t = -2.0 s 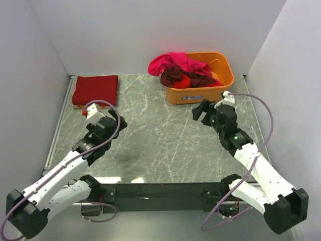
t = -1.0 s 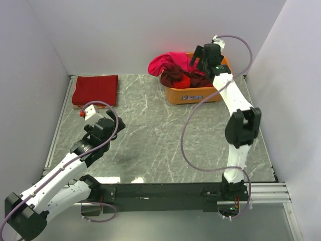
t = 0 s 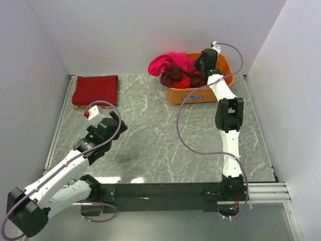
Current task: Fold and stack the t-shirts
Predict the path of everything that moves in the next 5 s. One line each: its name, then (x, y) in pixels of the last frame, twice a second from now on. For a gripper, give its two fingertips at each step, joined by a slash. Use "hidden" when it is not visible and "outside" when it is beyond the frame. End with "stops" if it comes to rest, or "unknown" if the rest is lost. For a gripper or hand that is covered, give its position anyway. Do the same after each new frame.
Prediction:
bright pink t-shirt: (177, 63) (177, 63) (177, 63) (176, 63) (174, 66) (172, 74) (169, 81) (184, 97) (195, 99) (188, 110) (165, 107)
robot's right gripper: (195, 62)/(195, 62) (200, 46)/(200, 46) (192, 57)/(202, 62) (193, 66)/(193, 66) (190, 52)/(190, 52) (181, 51)/(181, 51) (165, 58)/(165, 58) (174, 81)/(174, 81) (202, 55)/(202, 55) (179, 45)/(179, 45) (165, 48)/(165, 48)

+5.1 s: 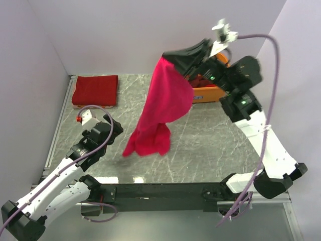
bright pink t-shirt: (161, 106) (149, 132) (149, 132) (149, 132) (148, 132) (147, 131) (154, 124) (152, 112) (141, 120) (153, 146) (153, 147)
robot's left gripper: (105, 134)/(119, 123) (105, 137)/(119, 126) (110, 140)/(124, 130) (117, 144)/(129, 134) (127, 137)/(128, 137) (120, 133)/(120, 133) (101, 111)/(101, 111) (67, 97)/(67, 97) (37, 87)/(37, 87) (106, 108)/(106, 108) (111, 120)/(111, 120)
robot's right gripper: (162, 53)/(162, 53) (147, 114)/(156, 112) (164, 121)/(176, 119) (153, 144)/(164, 140) (149, 143)/(149, 143) (164, 128)/(164, 128) (202, 107)/(202, 107) (230, 87)/(230, 87) (237, 95)/(237, 95) (204, 115)/(204, 115) (194, 123)/(207, 127)

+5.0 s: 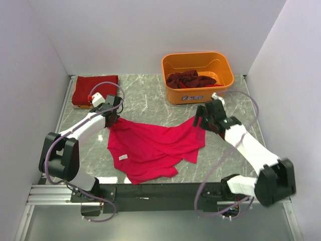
bright pink t-shirt: (153, 147) (153, 147) (153, 147) (152, 142) (155, 128) (164, 106) (152, 123) (158, 136) (162, 149) (162, 147) (163, 146)
robot's left gripper: (111, 120)/(111, 120) (111, 121)/(111, 121) (111, 121)/(111, 121) (105, 120)/(105, 120) (93, 91)/(93, 91) (47, 74)/(47, 74) outside (79, 59)/(79, 59) (119, 95)/(119, 95) (122, 91)/(122, 91) (128, 93)/(128, 93)
robot's right gripper: (194, 123)/(208, 127) (187, 161)/(199, 163) (191, 159)/(195, 160) (195, 144)/(195, 144) (219, 92)/(219, 92) (260, 77)/(260, 77) (286, 91)/(286, 91) (242, 82)/(242, 82) (214, 110)/(214, 110) (215, 101)/(215, 101) (222, 103)/(222, 103)

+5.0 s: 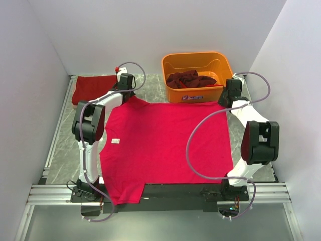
bright pink t-shirt: (164, 146) (164, 146) (164, 149) (164, 152) stops
robot's left gripper: (129, 93)/(129, 93) (125, 98)/(125, 98) (119, 108)/(119, 108) (115, 117)/(115, 117) (115, 128)/(115, 128) (108, 141)/(122, 135) (109, 130)/(124, 122) (116, 129)/(128, 119) (117, 127)/(128, 117) stops
robot's right gripper: (222, 103)/(222, 103) (221, 104)/(221, 104) (224, 108)/(224, 108) (225, 110)/(225, 110) (225, 111)/(225, 111) (221, 128)/(229, 130) (191, 122)/(205, 123) (139, 142)/(147, 138) (132, 143)/(137, 140) (131, 139)/(136, 137) (135, 137)/(135, 137)

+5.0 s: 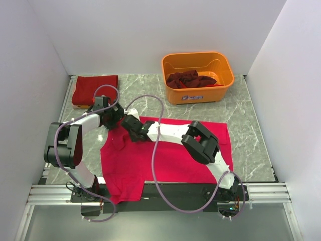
bright pink t-shirt: (162, 153) (162, 153) (162, 153) (162, 153) (161, 153) (163, 151) (164, 147) (166, 143) stops
robot's left gripper: (117, 126)/(129, 116) (117, 126)/(128, 116) (117, 126)/(128, 116) (116, 126)/(127, 117) (115, 126)/(127, 117) (115, 126)/(127, 117) (117, 123)/(130, 114) (119, 119)/(132, 111) (118, 114)/(131, 106) (120, 127)/(135, 120) (118, 183)/(134, 175)
robot's right gripper: (135, 137)/(136, 137) (138, 139)/(138, 139) (142, 143)/(142, 143) (143, 147)/(154, 142) (200, 129)/(211, 134) (209, 125)/(219, 130) (211, 116)/(221, 121) (213, 111)/(223, 116) (214, 109)/(224, 114) (219, 108)/(230, 115) (219, 114)/(229, 122)

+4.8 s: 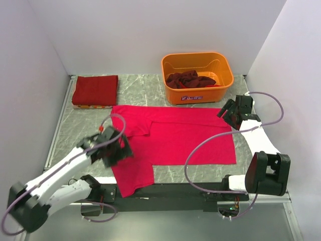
bright pink t-shirt: (166, 141) (166, 141) (166, 141) (166, 140) (168, 138) (169, 137) (169, 137) (169, 136) (169, 134) (168, 130) (168, 126)
robot's left gripper: (117, 164)/(134, 156) (119, 193)/(130, 188) (121, 196)/(129, 193) (125, 192)/(125, 192) (135, 169)/(135, 169) (134, 160)/(134, 160) (133, 158)/(133, 158) (135, 152)/(135, 152) (135, 136)/(135, 136) (131, 124)/(131, 124) (125, 111)/(125, 111)
robot's right gripper: (219, 115)/(229, 123) (219, 115)/(229, 122) (219, 117)/(229, 125) (215, 135)/(225, 144) (216, 148)/(226, 159) (218, 153)/(225, 162) (221, 155)/(222, 156) (221, 156)/(221, 156) (220, 149)/(220, 149) (218, 138)/(218, 138) (217, 132)/(217, 132)

